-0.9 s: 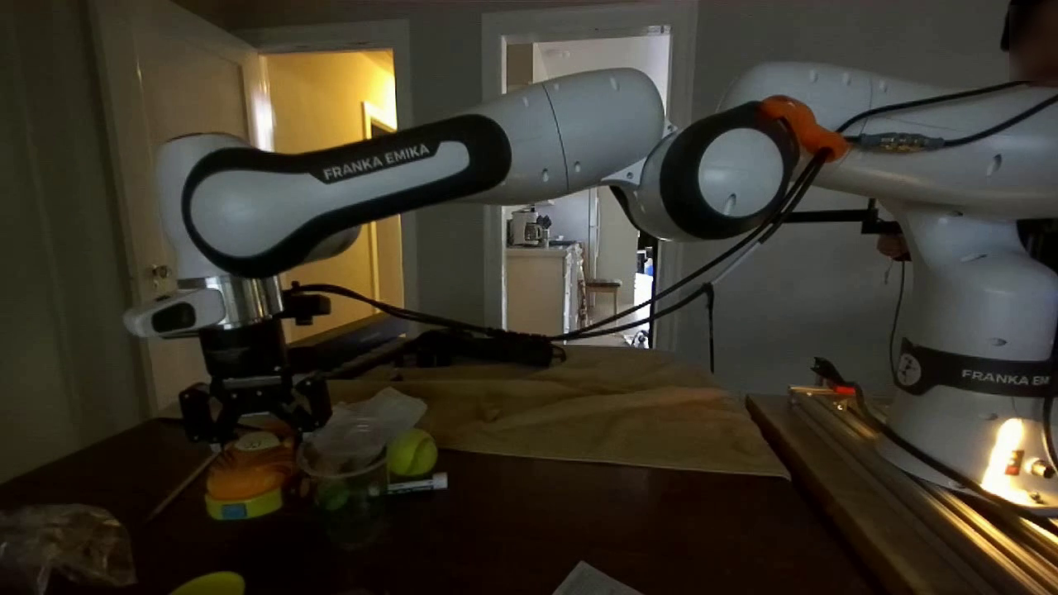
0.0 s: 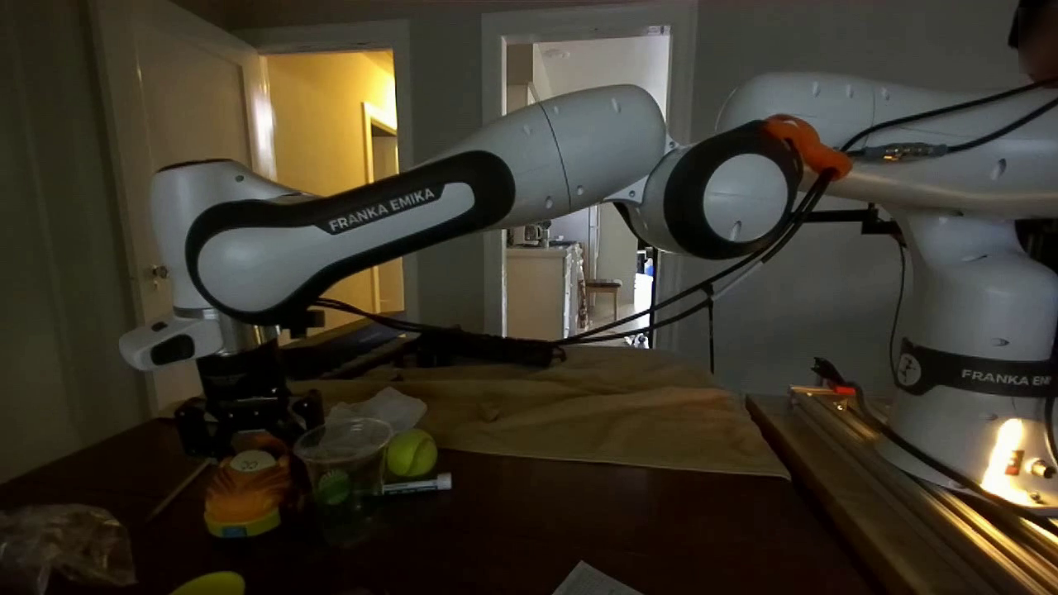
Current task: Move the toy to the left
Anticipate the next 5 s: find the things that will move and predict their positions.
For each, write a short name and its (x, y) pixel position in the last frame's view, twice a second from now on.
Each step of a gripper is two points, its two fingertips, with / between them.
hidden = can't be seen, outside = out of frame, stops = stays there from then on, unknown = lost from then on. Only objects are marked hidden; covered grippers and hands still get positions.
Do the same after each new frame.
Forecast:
orange and yellow plush toy: (250, 488) (217, 495) (201, 508) (197, 525) (200, 534) stops
gripper: (238, 476)/(296, 471) (204, 479)/(268, 477) (187, 492)/(255, 490) (184, 516)/(254, 512) (178, 514)/(269, 508) (191, 424)/(271, 425) (228, 344)/(306, 340) (229, 315)/(310, 312) (235, 297)/(296, 303) (258, 298)/(305, 304) (251, 321)/(290, 326)

